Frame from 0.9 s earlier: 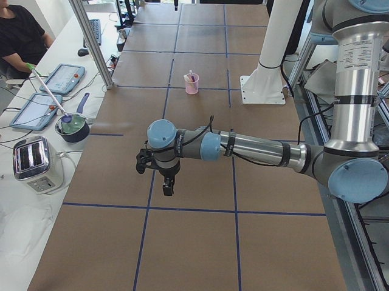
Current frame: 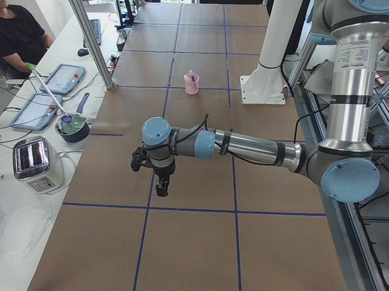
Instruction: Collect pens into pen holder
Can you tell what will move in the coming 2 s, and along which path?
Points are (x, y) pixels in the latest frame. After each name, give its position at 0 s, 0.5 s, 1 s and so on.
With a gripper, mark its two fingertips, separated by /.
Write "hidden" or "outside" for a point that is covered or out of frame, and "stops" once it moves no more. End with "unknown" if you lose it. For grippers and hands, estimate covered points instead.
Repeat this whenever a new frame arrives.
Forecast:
robot's left gripper: (166, 194)/(171, 174) (167, 195)/(173, 175) (175, 203)/(179, 183) (175, 198)/(178, 178) (174, 196)/(178, 175)
robot's right gripper: (183, 3)/outside (187, 3)/outside (189, 3)/outside stops

